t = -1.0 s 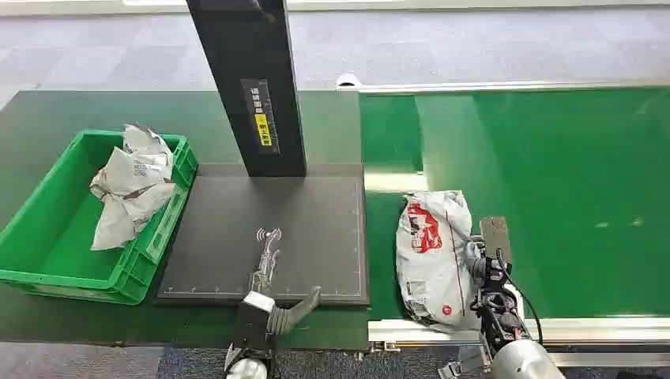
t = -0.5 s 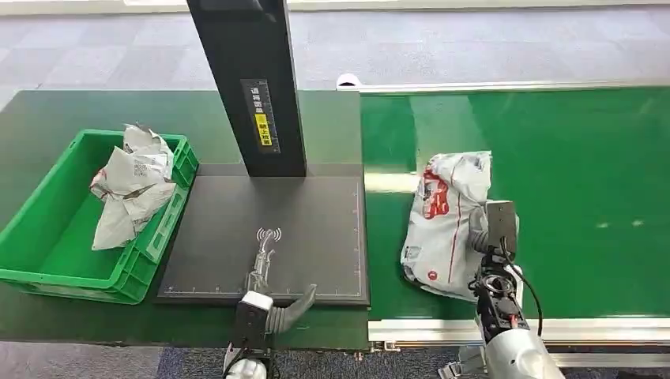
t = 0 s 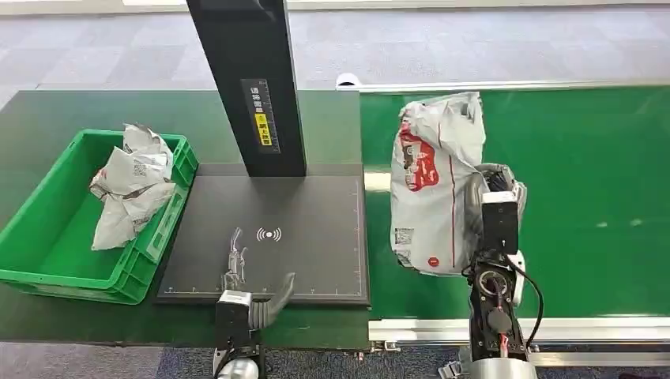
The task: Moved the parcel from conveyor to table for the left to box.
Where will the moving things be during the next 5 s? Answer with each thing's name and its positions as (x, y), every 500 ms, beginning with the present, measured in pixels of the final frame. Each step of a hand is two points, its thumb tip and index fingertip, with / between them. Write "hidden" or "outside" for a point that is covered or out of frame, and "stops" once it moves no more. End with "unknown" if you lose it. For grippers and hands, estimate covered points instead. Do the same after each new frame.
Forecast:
white parcel with red print: (439, 185) (349, 179) (309, 206) (307, 243) (307, 243) (307, 243) (307, 243) (307, 244) (308, 247) (298, 245) (234, 214)
left robot hand: (291, 273)/(239, 228) (275, 263)/(216, 224) (264, 259)/(202, 224) (264, 261)/(202, 226) (254, 292)/(194, 253) (254, 297)/(197, 252) (271, 285)/(242, 220) (287, 235)/(281, 190) (297, 229)/(285, 201) (284, 222)/(268, 204) (204, 199)/(186, 186)
right robot hand: (473, 176)/(484, 168) (378, 159)/(382, 147) (325, 189)/(328, 176) (308, 211)/(323, 165) (419, 222)/(469, 176) (454, 250)/(513, 206) (384, 272)/(429, 227) (327, 277)/(363, 228) (325, 274)/(361, 225) (349, 263)/(391, 217) (380, 263)/(429, 219)

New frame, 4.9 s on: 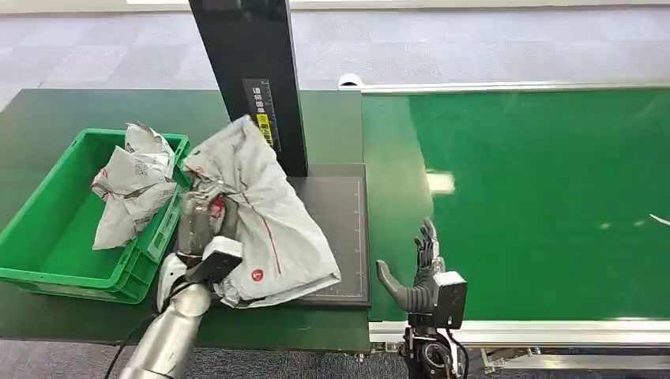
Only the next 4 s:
white parcel with red print: (258, 218) (141, 199) (101, 194) (67, 194) (70, 199) (92, 187) (93, 188) stops
plain white parcel: hidden hidden hidden (668, 191) (666, 195) (664, 201) (662, 208) (660, 215) (658, 220)
left robot hand: (229, 200)/(210, 187) (103, 196)/(87, 181) (71, 191)/(50, 180) (47, 190)/(21, 183) (64, 189)/(31, 177) (108, 168)/(73, 135) (158, 208)/(123, 164) (208, 247)/(173, 194) (248, 278)/(213, 218)
right robot hand: (379, 263)/(427, 218) (386, 266)/(436, 223) (388, 271)/(435, 226) (389, 275)/(434, 229) (388, 274)/(433, 229) (389, 272)/(434, 230) (384, 271)/(430, 229) (380, 269)/(427, 228) (377, 268)/(424, 227)

